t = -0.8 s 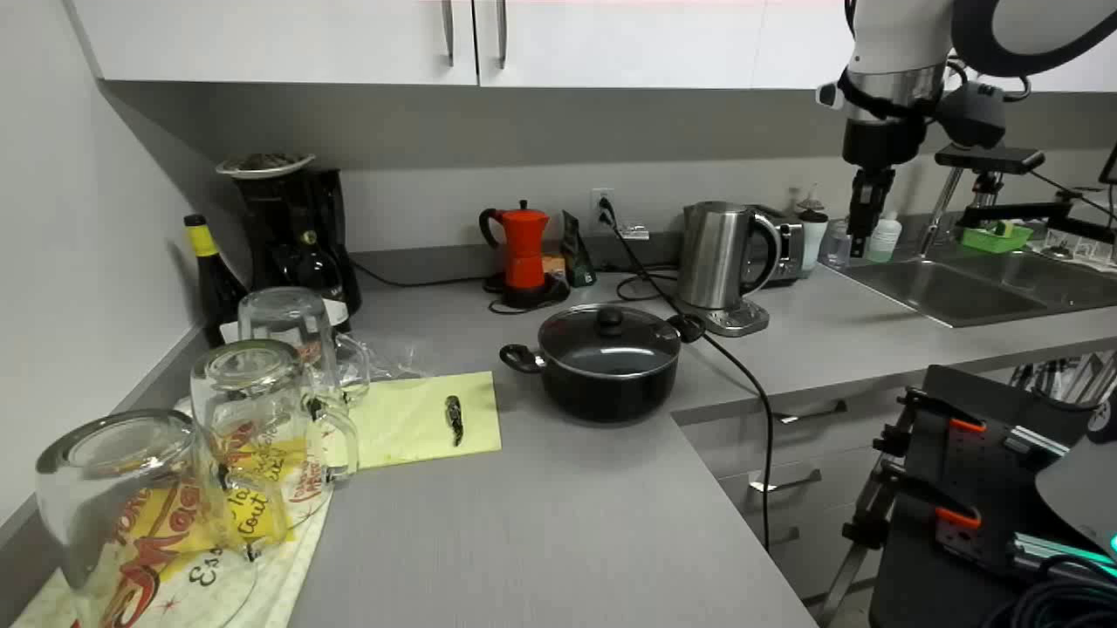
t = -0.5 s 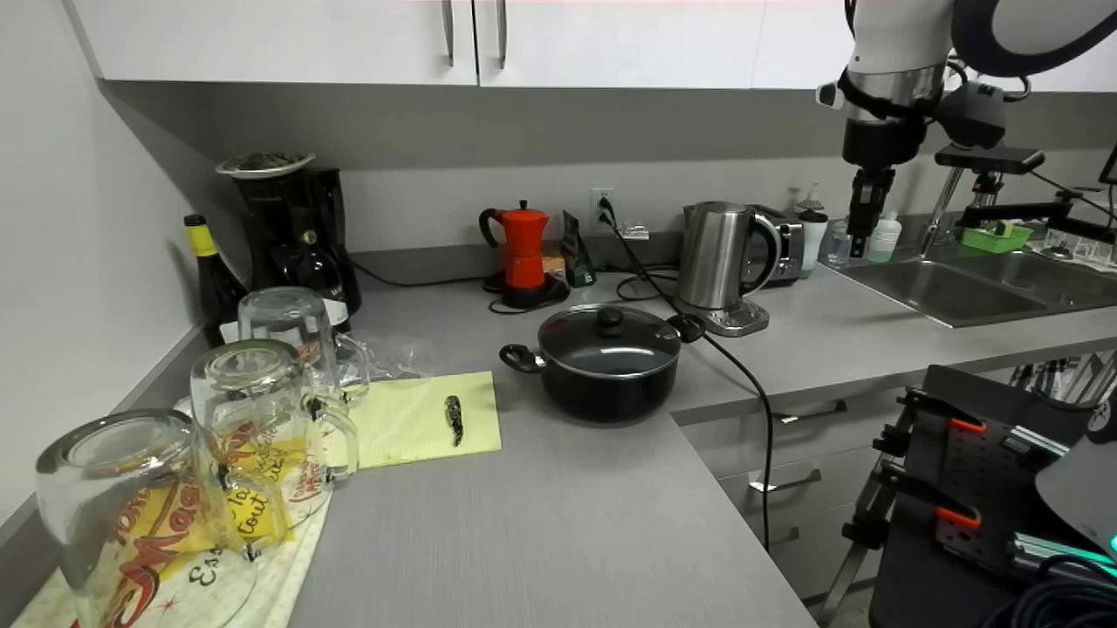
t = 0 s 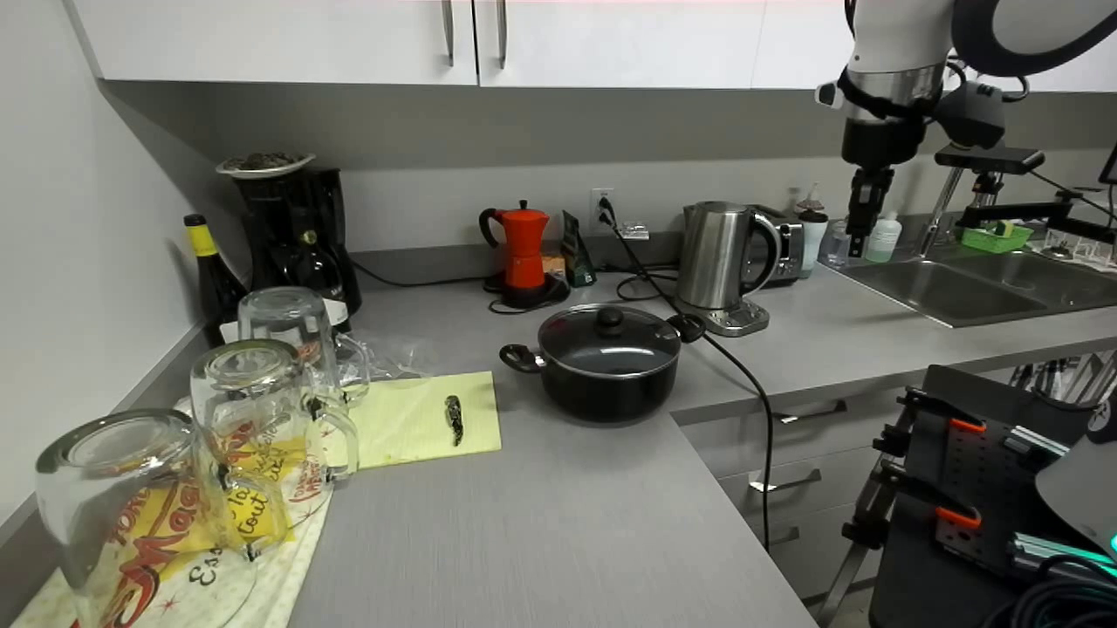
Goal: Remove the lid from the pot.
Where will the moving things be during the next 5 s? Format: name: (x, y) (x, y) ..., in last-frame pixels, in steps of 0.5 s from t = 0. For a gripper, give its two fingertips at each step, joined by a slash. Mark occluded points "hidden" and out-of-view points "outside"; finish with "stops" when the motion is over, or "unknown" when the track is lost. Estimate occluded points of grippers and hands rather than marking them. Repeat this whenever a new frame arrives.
glass lid with black knob: (609, 338) (609, 338) (609, 338) (609, 338) (609, 338) (609, 338) (609, 338) (606, 335) (605, 328) (598, 303) (579, 328)
gripper: (863, 225)/(852, 256) (799, 226)/(795, 255) (708, 232)/(713, 258) (640, 249)/(652, 274) (610, 276)/(623, 299) (600, 297)/(614, 319) (596, 302)/(610, 323) (598, 311)/(606, 322) (599, 304)/(607, 315) (593, 267)/(603, 280) (563, 291)/(583, 305)

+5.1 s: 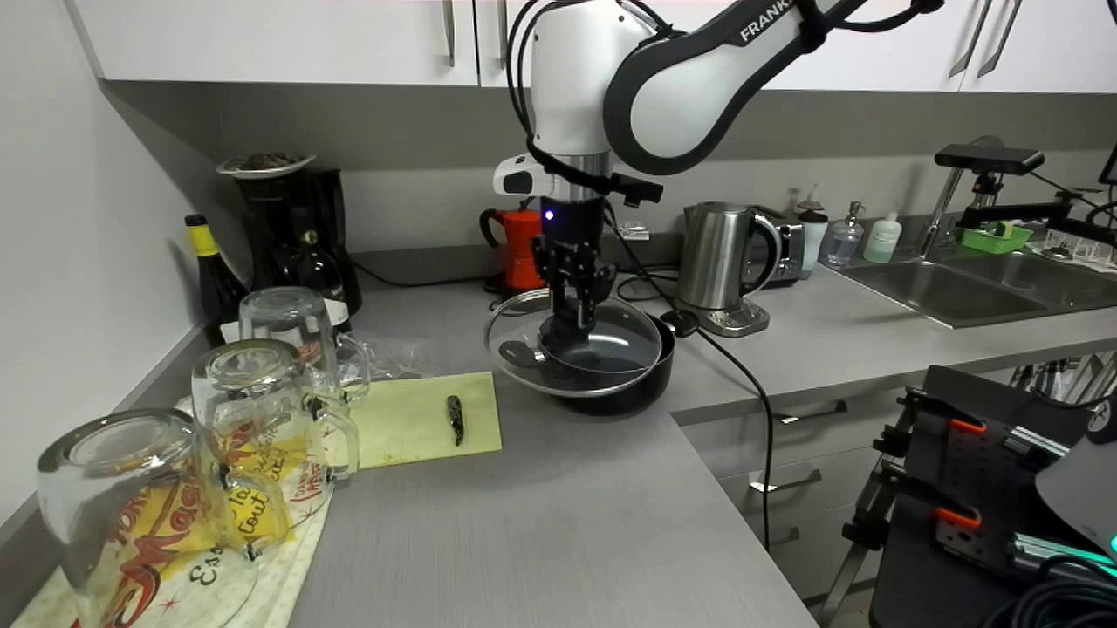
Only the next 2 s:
glass lid with black knob: (572, 342) (594, 420) (591, 455) (587, 487) (583, 518)
gripper: (558, 308)/(581, 321) (570, 385)/(605, 394) (583, 465)/(622, 466) (581, 498)/(617, 495) (565, 490)/(603, 487)

